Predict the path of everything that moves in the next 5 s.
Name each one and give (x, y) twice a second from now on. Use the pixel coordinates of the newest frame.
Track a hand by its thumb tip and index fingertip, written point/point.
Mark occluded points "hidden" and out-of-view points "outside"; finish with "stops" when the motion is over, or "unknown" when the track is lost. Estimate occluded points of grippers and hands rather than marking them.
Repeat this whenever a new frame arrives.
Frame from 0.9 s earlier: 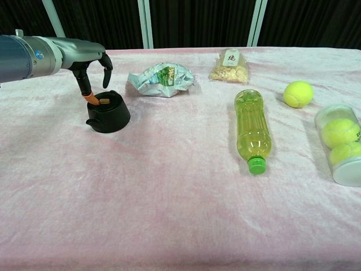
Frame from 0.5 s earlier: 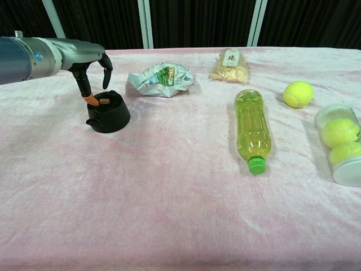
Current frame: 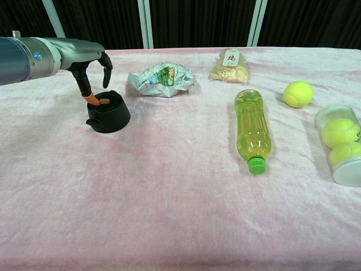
black teapot lid with wooden knob: (105, 102) (105, 102) (106, 102) (106, 101) (115, 92) (137, 98) (153, 124) (156, 139) stops
five-fingered robot hand: (98, 104)/(105, 87) (101, 104)/(105, 93) (103, 103)/(107, 96) (104, 102)/(107, 97) (112, 91)/(115, 86) (134, 95)/(137, 90) (150, 122)/(154, 117) (153, 141)/(170, 119) (154, 106)/(175, 66) (100, 66)/(116, 19) (16, 67)/(31, 17)

